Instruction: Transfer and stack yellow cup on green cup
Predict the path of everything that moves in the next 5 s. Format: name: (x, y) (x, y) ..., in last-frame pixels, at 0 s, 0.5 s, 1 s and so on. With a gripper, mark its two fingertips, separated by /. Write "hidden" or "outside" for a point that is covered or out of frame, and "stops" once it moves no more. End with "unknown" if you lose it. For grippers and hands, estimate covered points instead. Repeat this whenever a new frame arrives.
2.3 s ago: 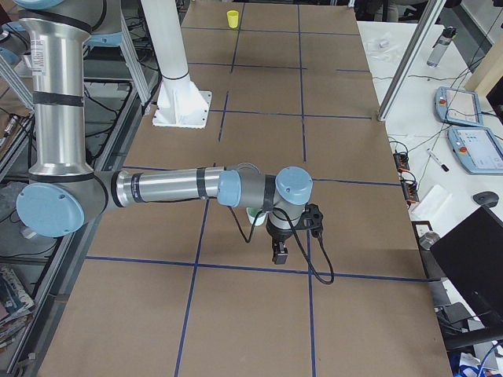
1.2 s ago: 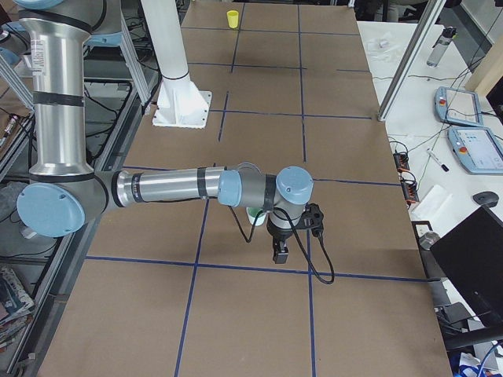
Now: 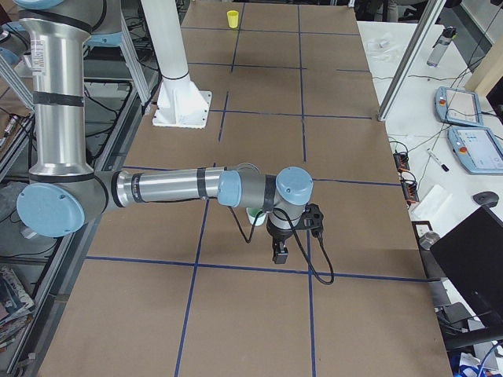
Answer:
robot's left gripper: outside/(285, 3) outside/(276, 6) outside/(269, 7) outside/(263, 5) (244, 1)/(256, 8) (235, 7)/(248, 12) (225, 18)/(239, 21) stops
robot's right gripper: (272, 232)/(276, 259) (272, 232)/(276, 259) (272, 232)/(276, 259) (272, 231)/(276, 258) (272, 230)/(276, 257) (274, 228)/(278, 255) (274, 227)/(279, 254) (275, 226)/(280, 252) stops

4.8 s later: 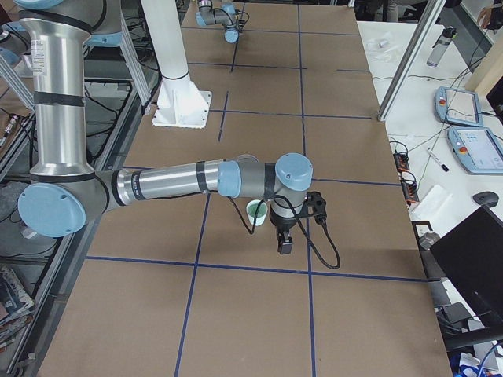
yellow cup: hidden hidden hidden hidden hidden hidden hidden (284, 3) (300, 6) (314, 17) (322, 32)
robot's left gripper: (224, 21)/(237, 21) (225, 21)/(237, 21) (225, 21)/(237, 22) (226, 20)/(236, 20) (228, 16)/(237, 17) (238, 8)/(247, 10) (252, 3)/(261, 6) (269, 2)/(278, 6) (297, 6)/(304, 10) (317, 15)/(324, 18) (329, 32)/(334, 37)

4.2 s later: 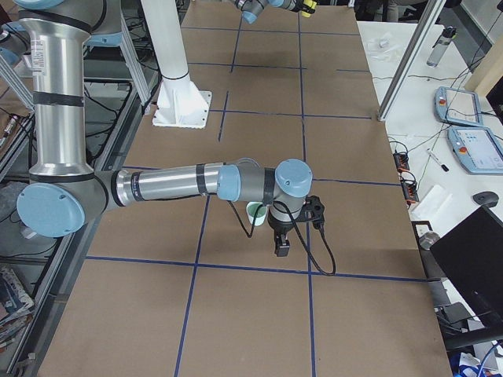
yellow cup: (308, 8) (316, 22) (325, 37) (328, 50) (322, 62) (315, 74) (310, 83) (307, 86) stops
robot's left gripper: (304, 9)/(310, 12) (323, 20)/(329, 23) (330, 37)/(334, 43) (328, 52)/(330, 59) (319, 70)/(320, 77) (315, 81)/(316, 90) (314, 83)/(314, 92) (312, 85)/(313, 93) stops
robot's right gripper: (274, 225)/(278, 251) (274, 224)/(278, 251) (275, 224)/(278, 251) (281, 217)/(284, 244) (292, 201)/(297, 226) (305, 173)/(310, 196) (313, 139)/(317, 159) (314, 109)/(317, 128) (321, 84)/(322, 100) (316, 77)/(316, 91) (309, 80)/(309, 93)

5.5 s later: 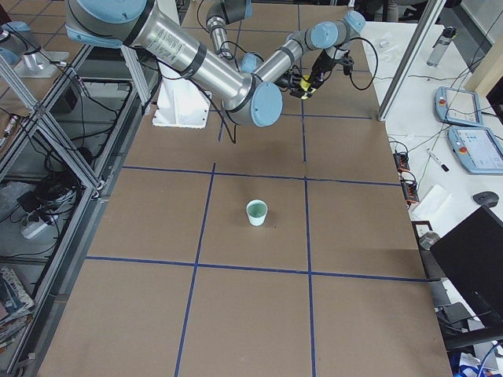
yellow cup: (306, 86) (306, 86) (306, 86) (306, 86) (306, 86) (306, 86) (306, 86) (309, 77) (316, 72) (329, 78) (341, 84)
robot's left gripper: (310, 87)/(310, 95) (310, 87)/(310, 95) (310, 87)/(310, 95) (309, 87)/(310, 95) (309, 87)/(310, 95) (310, 86)/(310, 95) (308, 83)/(308, 96) (307, 84)/(307, 96) (305, 86)/(304, 99) (304, 86)/(304, 98) (311, 76)/(310, 88)
robot's right gripper: (308, 82)/(308, 92) (307, 83)/(307, 90) (307, 85)/(307, 91) (307, 87)/(307, 92) (306, 88)/(306, 91) (306, 90)/(306, 90) (306, 89)/(306, 90) (307, 83)/(307, 83) (316, 68)/(316, 69) (332, 66)/(332, 67) (342, 88)/(342, 89)

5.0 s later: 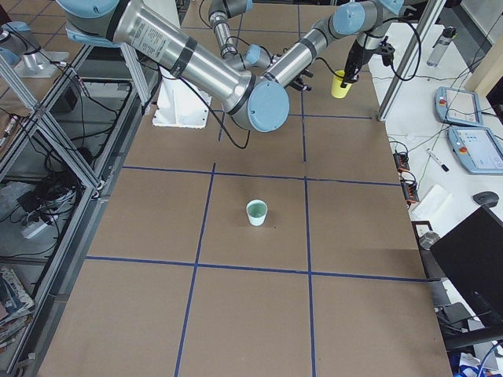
yellow cup: (341, 84) (322, 103) (303, 122) (285, 143) (266, 169) (255, 189) (258, 197) (259, 200) (259, 201) (258, 205) (257, 209)
robot's left gripper: (311, 76)/(310, 88) (321, 60)/(318, 73) (323, 54)/(320, 66) (316, 46)/(313, 57) (306, 37)/(302, 46) (301, 35)/(298, 43) (301, 34)/(298, 43) (301, 34)/(298, 42) (301, 34)/(298, 42) (301, 34)/(298, 42) (301, 30)/(297, 38)
robot's right gripper: (342, 88)/(342, 89) (335, 112)/(335, 112) (310, 127)/(311, 128) (283, 148)/(283, 148) (262, 174)/(263, 175) (257, 197)/(257, 198) (261, 205)/(261, 206) (262, 205)/(262, 206) (261, 205)/(261, 206) (260, 196)/(263, 212) (261, 198)/(266, 221)

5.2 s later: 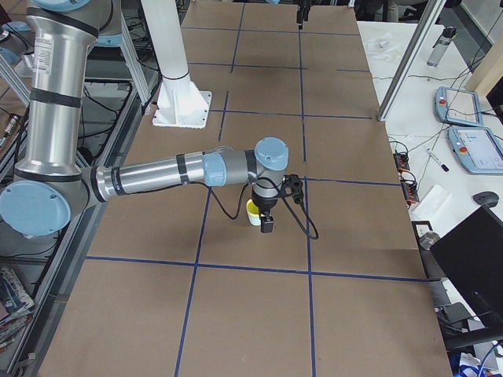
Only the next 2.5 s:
robot's left gripper: (302, 24)/(297, 31) outside/(295, 5) outside outside stops
robot's right gripper: (259, 205)/(264, 229) (251, 218)/(254, 244) stops

